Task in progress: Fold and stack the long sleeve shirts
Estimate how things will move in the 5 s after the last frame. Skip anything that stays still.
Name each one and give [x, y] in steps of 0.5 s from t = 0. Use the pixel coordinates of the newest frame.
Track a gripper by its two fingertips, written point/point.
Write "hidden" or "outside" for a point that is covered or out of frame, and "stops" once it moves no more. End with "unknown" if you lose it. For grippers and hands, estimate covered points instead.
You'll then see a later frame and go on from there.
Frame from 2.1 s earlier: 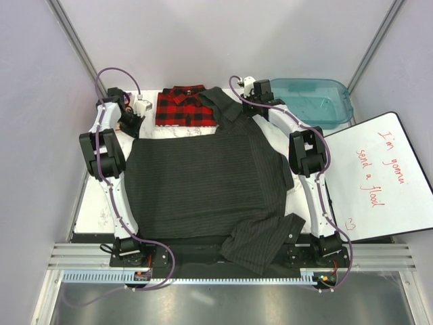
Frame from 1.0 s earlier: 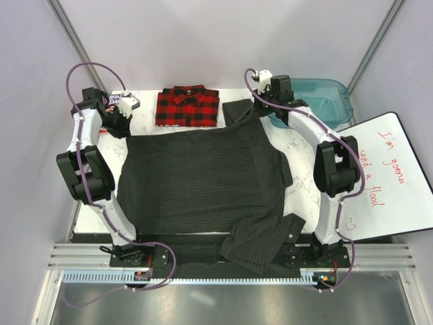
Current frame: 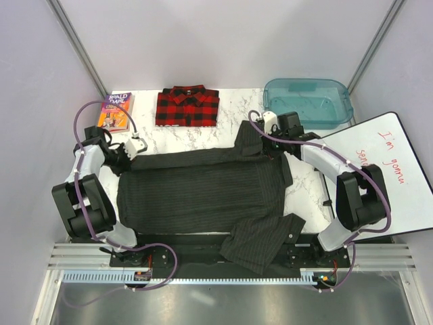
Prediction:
robot's left gripper: [130, 169]/[130, 169] [130, 173]/[130, 173] [131, 174]/[135, 180] [131, 175]/[131, 175] [126, 167]/[130, 173] [127, 149]/[136, 159] [129, 148]/[137, 158] [128, 138]/[139, 149] [165, 108]/[174, 131] [210, 117]/[212, 144] [222, 135]/[221, 143]
robot's right gripper: [262, 153]/[262, 153] [259, 156]/[259, 156] [257, 160]/[257, 160] [258, 159]/[258, 159] [256, 170]/[261, 165] [250, 157]/[256, 150] [253, 161]/[255, 158] [249, 129]/[249, 129] [231, 117]/[231, 117] [223, 134]/[223, 134] [220, 141]/[220, 141]

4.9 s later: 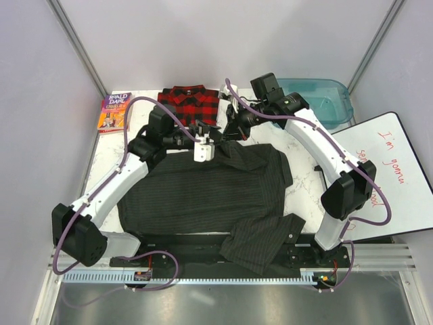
robot's left gripper: [221, 129]/[220, 143] [215, 144]/[215, 144] [214, 181]/[214, 181] [218, 178]/[218, 178] [165, 163]/[165, 163] [151, 168]/[151, 168] [128, 165]/[137, 161] [148, 168]/[156, 168] [144, 169]/[153, 169] [147, 168]/[153, 169] [153, 163]/[153, 163]
robot's right gripper: [220, 140]/[220, 140] [222, 145]/[225, 137] [237, 127]/[247, 115] [234, 154]/[242, 147] [236, 158]/[244, 149] [242, 165]/[249, 158] [246, 168]/[252, 161] [247, 171]/[253, 163] [245, 170]/[250, 162] [236, 157]/[238, 153] [223, 162]/[225, 159]

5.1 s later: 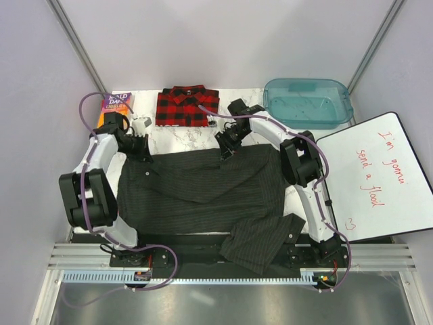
dark pinstriped long sleeve shirt: [209, 197] [208, 196] [208, 196] [209, 197] [209, 197] [210, 185] [208, 177] stops
robot's left gripper: [153, 161]/[153, 161] [150, 151]/[150, 151] [144, 151]/[144, 151] [142, 163]/[142, 163] [134, 167]/[144, 168] [140, 168]/[148, 170] [144, 151]/[155, 157] [150, 189]/[157, 196] [138, 190]/[144, 198] [139, 199]/[144, 207] [135, 199]/[137, 206]
robot's right gripper: [221, 161]/[223, 159] [217, 164]/[218, 163] [216, 166]/[220, 160] [238, 157]/[243, 150] [246, 166]/[250, 160] [244, 159]/[248, 152] [248, 158]/[254, 147] [257, 213]/[255, 199] [258, 212]/[256, 200] [264, 222]/[261, 209] [260, 218]/[259, 215]

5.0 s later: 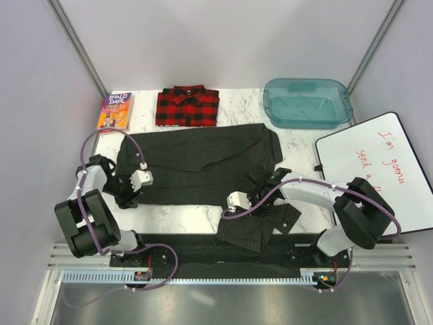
dark pinstriped long sleeve shirt: [208, 176] [210, 173] [207, 175] [207, 175] [208, 176] [206, 176] [206, 176] [205, 173] [204, 165] [202, 159] [202, 158]
robot's left gripper: [135, 199]/[137, 206] [130, 189]/[130, 190] [131, 201]/[133, 211] [132, 205]/[132, 206] [133, 201]/[133, 201] [135, 206]/[135, 206] [136, 208]/[136, 208] [133, 200]/[133, 200] [130, 185]/[130, 185] [127, 169]/[127, 169] [133, 169]/[133, 169]
robot's right gripper: [260, 218]/[259, 215] [261, 212]/[261, 212] [260, 206]/[260, 206] [262, 205]/[262, 205] [266, 212]/[264, 201] [265, 251]/[255, 238] [260, 249]/[258, 246] [252, 219]/[252, 219] [250, 166]/[250, 166] [245, 132]/[245, 132] [239, 123]/[239, 123]

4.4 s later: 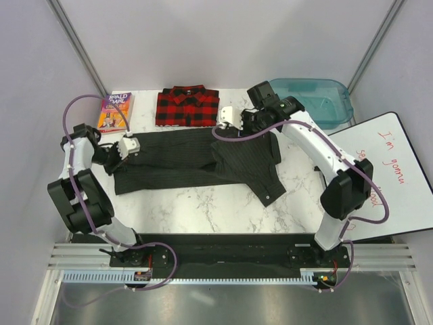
robot's left gripper: [127, 170]/[127, 170] [133, 169]/[133, 169] [131, 165]/[132, 166] [141, 148]/[147, 157] [168, 151]/[174, 161] [167, 156]/[173, 167] [166, 153]/[174, 166] [184, 132]/[194, 149] [198, 129]/[206, 150] [202, 127]/[202, 127] [200, 141]/[200, 141]
robot's right gripper: [246, 134]/[246, 134] [240, 123]/[240, 123] [238, 123]/[238, 123] [235, 135]/[239, 120] [272, 175]/[277, 167] [272, 180]/[278, 175] [264, 166]/[264, 166] [223, 129]/[223, 129] [207, 129]/[207, 129] [207, 126]/[210, 125] [249, 117]/[255, 115]

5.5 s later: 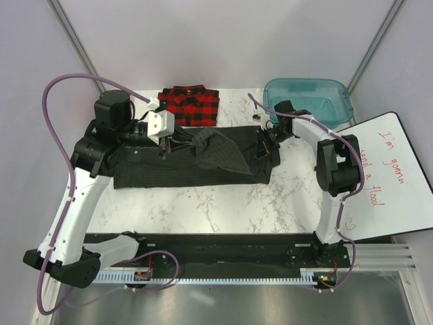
robot's left gripper: [203, 143]/[203, 143] [204, 122]/[204, 122] [196, 104]/[196, 104] [176, 98]/[176, 98] [166, 94]/[166, 94] [167, 90]/[167, 90] [179, 109]/[179, 109] [152, 149]/[152, 149] [142, 160]/[142, 160] [127, 151]/[127, 157] [152, 166]/[153, 167]
robot's right gripper: [255, 159]/[255, 159] [263, 178]/[263, 178] [263, 171]/[266, 170] [262, 163]/[266, 160] [259, 167]/[267, 164] [261, 164]/[263, 163] [259, 159]/[263, 157] [251, 164]/[254, 163] [255, 170]/[257, 168] [254, 167]/[257, 165] [244, 160]/[247, 158]

